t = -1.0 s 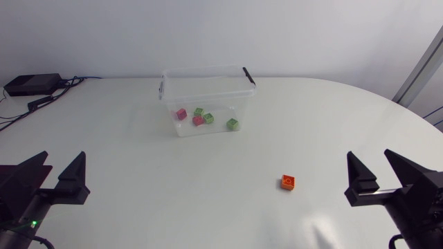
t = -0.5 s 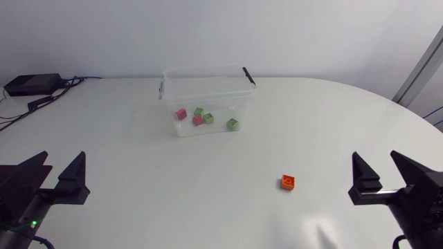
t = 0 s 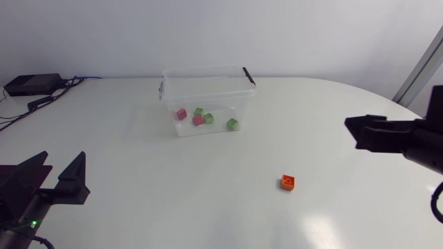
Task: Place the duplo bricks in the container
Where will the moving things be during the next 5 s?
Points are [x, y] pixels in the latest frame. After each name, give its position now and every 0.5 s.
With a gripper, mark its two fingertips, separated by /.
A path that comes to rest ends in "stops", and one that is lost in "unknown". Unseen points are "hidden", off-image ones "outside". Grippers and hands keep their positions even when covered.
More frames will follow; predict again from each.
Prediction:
orange duplo brick: [288, 183] [288, 183] [288, 183] [288, 183] [280, 158] [267, 118] [254, 78] [239, 108] [229, 125] stops
green duplo brick: [233, 124] [233, 124] [233, 124] [233, 124] [233, 124] [233, 124] [233, 124] [227, 121] [224, 119] stops
right gripper: [345, 122]/[374, 120] [297, 153]/[327, 150] [289, 165]/[315, 163] [282, 178]/[304, 175] [272, 158]/[291, 156] [260, 117]/[276, 116] [248, 77]/[262, 76] [256, 59]/[278, 58] [287, 46]/[316, 46] [316, 87]/[349, 86] [308, 145]/[343, 133]

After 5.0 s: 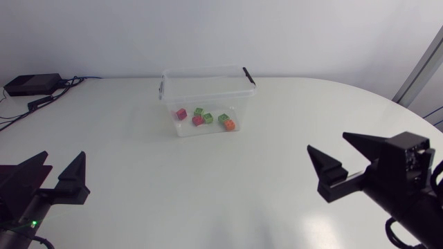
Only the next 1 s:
right gripper: [308, 145]/[343, 133] [328, 148]/[364, 141] [347, 151]/[384, 149]

